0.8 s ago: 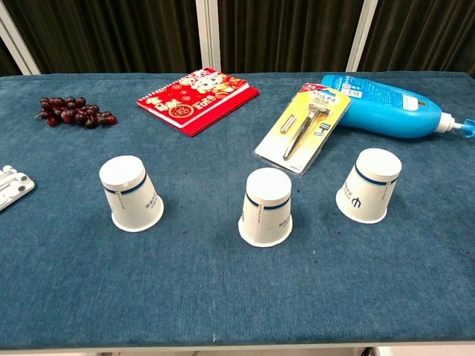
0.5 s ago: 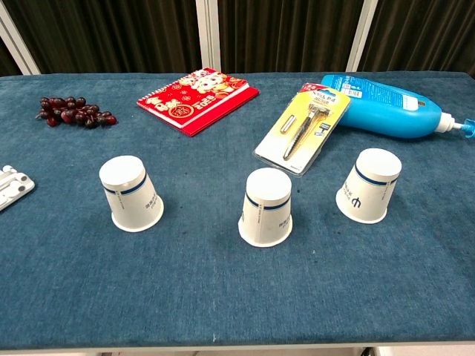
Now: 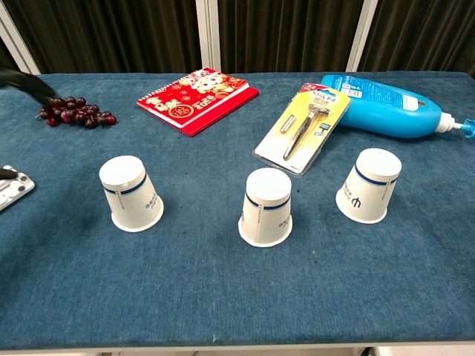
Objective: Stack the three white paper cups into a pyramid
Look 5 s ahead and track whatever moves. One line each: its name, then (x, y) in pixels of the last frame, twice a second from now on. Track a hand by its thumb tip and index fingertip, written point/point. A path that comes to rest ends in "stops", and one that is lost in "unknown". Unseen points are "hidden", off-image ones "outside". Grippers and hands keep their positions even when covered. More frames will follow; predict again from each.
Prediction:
white paper cup with blue stripe: (131, 194) (131, 194) (138, 191) (178, 194) (203, 200) (214, 204) stops
white paper cup with blue stripe: (369, 186) (369, 186) (369, 186) (369, 186) (369, 186) (369, 186) (369, 186) (368, 176) (343, 135) (264, 122) (238, 152)
left robot hand: (16, 174)/(56, 96) (91, 196)/(124, 136) (118, 194)/(135, 153) (163, 193)/(172, 156) (192, 201)/(200, 161) (192, 203)/(205, 152) (129, 189)/(147, 125) (37, 171)/(49, 108) (0, 169)/(7, 103) outside outside
right robot hand: outside outside outside outside outside outside (448, 171)/(404, 107) (394, 181)/(353, 135) (365, 136)/(332, 100) (287, 121)/(247, 84) (256, 150)/(209, 111)

